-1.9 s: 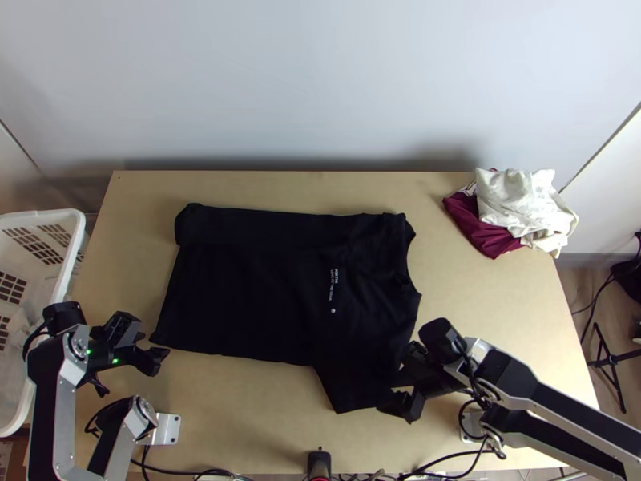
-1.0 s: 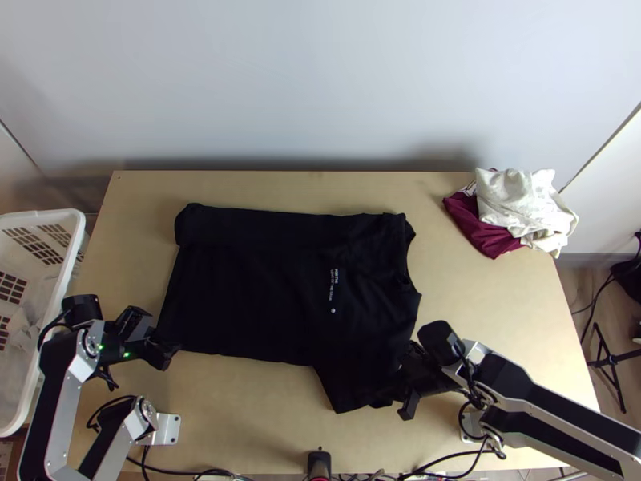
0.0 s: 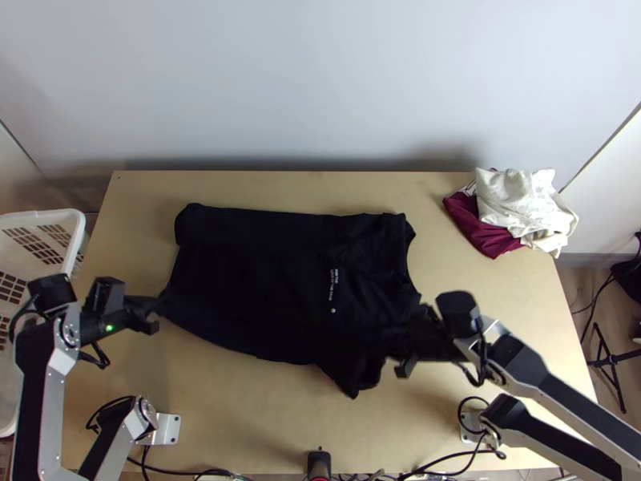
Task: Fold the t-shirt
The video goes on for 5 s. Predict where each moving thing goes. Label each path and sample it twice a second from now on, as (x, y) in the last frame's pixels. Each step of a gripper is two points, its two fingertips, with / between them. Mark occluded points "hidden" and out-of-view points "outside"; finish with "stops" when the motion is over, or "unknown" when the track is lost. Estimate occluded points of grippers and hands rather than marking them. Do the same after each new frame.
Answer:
black t-shirt: (297, 289) (295, 263) (295, 255) stops
robot's left gripper: (160, 299)/(160, 299) (150, 252)/(150, 252) (161, 217)/(161, 217) (178, 207)/(178, 207) (180, 222)/(180, 222) (169, 232)/(193, 232) (153, 230)/(179, 230) (169, 242)/(190, 240) (184, 245)/(203, 241) (182, 238)/(202, 235) (205, 242)/(225, 241)
robot's right gripper: (370, 344)/(370, 344) (388, 270)/(389, 270) (400, 226)/(401, 226) (398, 207)/(398, 207) (400, 216)/(401, 216) (401, 227)/(423, 225) (414, 230)/(443, 229) (424, 239)/(454, 236) (434, 230)/(465, 229) stops

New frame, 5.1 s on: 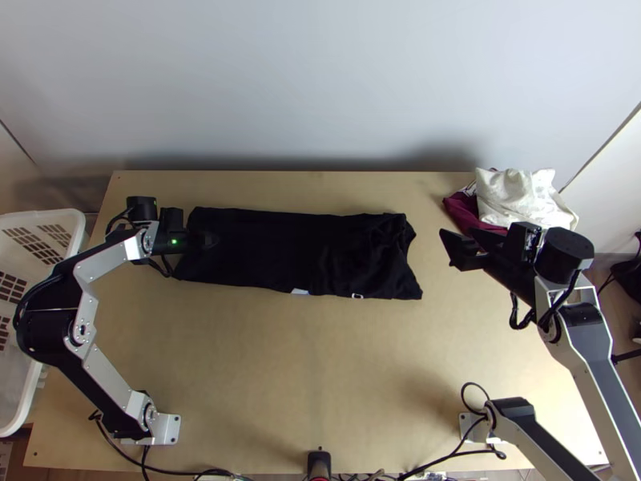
black t-shirt: (296, 253) (279, 253) (262, 255) (277, 253) (298, 251) (316, 252) (324, 252) stops
robot's left gripper: (208, 243)/(222, 243) (187, 241)/(189, 241) (172, 240)/(174, 240) (213, 235)/(215, 235) (258, 225)/(260, 225) (302, 228)/(303, 229) (335, 233)/(336, 234) (343, 218)/(372, 226) (360, 218)/(391, 224) (307, 203)/(338, 210) (278, 245)/(283, 247)
robot's right gripper: (438, 229)/(469, 228) (438, 234)/(469, 233) (435, 243)/(465, 241) (435, 252)/(465, 249) (437, 263)/(467, 259) (439, 267)/(469, 264) (439, 276)/(468, 273) (437, 287)/(465, 286) (436, 290)/(464, 289) (431, 286)/(458, 286) (428, 279)/(454, 278)

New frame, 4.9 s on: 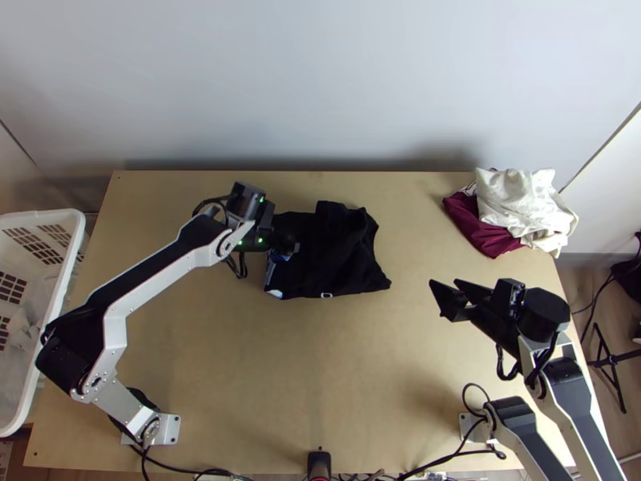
robot's left gripper: (276, 240)/(292, 244) (289, 251)/(289, 251) (317, 257)/(317, 257) (330, 242)/(330, 242) (370, 248)/(370, 248) (377, 212)/(377, 212) (298, 205)/(298, 205) (245, 215)/(245, 215) (217, 213)/(217, 213) (196, 214)/(196, 214) (177, 222)/(177, 222)
robot's right gripper: (428, 280)/(454, 280) (428, 279)/(455, 278) (430, 287)/(458, 286) (430, 291)/(458, 290) (430, 298)/(458, 297) (424, 306)/(450, 306) (405, 309)/(428, 310) (388, 297)/(409, 302) (371, 277)/(392, 285) (358, 271)/(378, 280) (354, 260)/(358, 261)

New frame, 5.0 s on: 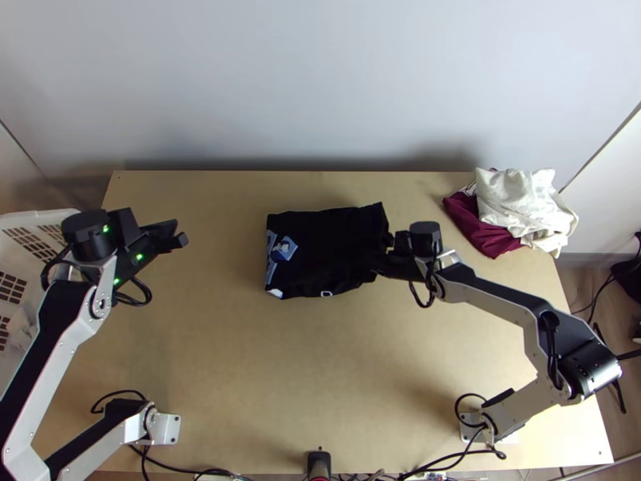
black t-shirt: (325, 251) (330, 246) (373, 220) (439, 173) (491, 136) (523, 121) (523, 155) (523, 189) (520, 201) stops
robot's left gripper: (177, 222)/(177, 222) (169, 230)/(169, 230) (169, 235)/(169, 235) (171, 240)/(171, 240) (176, 242)/(176, 242) (178, 251)/(178, 251) (184, 256)/(184, 256) (182, 261)/(182, 261) (177, 265)/(177, 265) (173, 269)/(173, 269) (170, 274)/(170, 274)
robot's right gripper: (354, 260)/(358, 261) (364, 243)/(366, 244) (399, 196)/(401, 196) (450, 144)/(453, 145) (524, 72)/(527, 73) (563, 77)/(565, 78) (597, 121)/(599, 122) (538, 194)/(540, 195) (524, 225)/(526, 226) (529, 219)/(555, 231) (518, 247)/(552, 255)

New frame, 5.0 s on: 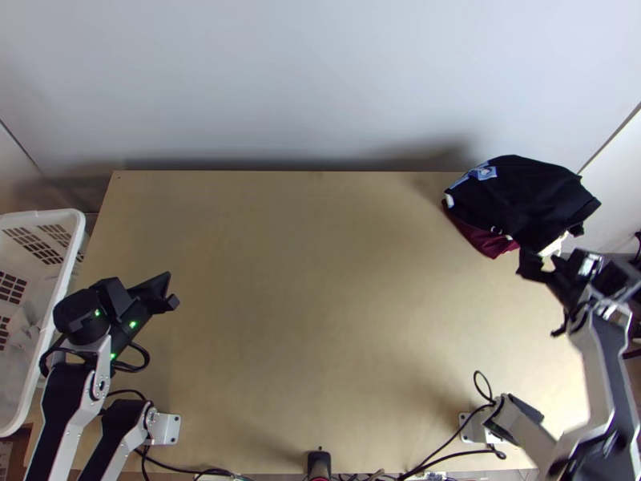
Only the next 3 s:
robot's left gripper: (170, 274)/(170, 274) (168, 271)/(168, 271) (161, 268)/(161, 268) (158, 274)/(158, 274) (144, 284)/(167, 286) (139, 296)/(172, 294) (136, 300)/(169, 296)
robot's right gripper: (518, 247)/(552, 255) (486, 260)/(519, 264) (459, 290)/(492, 285) (449, 297)/(482, 289) (441, 302)/(475, 291) stops

